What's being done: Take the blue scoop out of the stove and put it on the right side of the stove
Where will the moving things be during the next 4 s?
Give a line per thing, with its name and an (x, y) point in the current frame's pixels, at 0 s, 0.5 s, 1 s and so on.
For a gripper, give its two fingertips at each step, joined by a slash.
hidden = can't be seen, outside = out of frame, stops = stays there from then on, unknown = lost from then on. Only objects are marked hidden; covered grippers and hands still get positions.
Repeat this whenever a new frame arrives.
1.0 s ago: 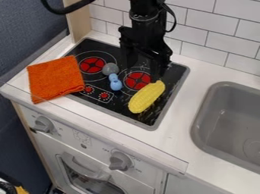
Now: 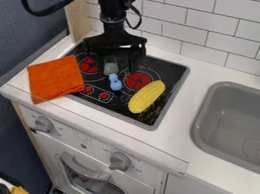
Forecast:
blue and gray scoop: (113, 75) (113, 75) (112, 75) (111, 70) (122, 63) (151, 53) (187, 60) (191, 68) (190, 78)
black robot gripper: (100, 75)/(133, 73) (98, 81)/(128, 79) (100, 85)/(123, 84) (103, 80)/(119, 80) (114, 71)/(129, 73) (141, 61)/(157, 65) (175, 67)/(191, 72) (179, 76)/(195, 81) (179, 81)/(196, 88)

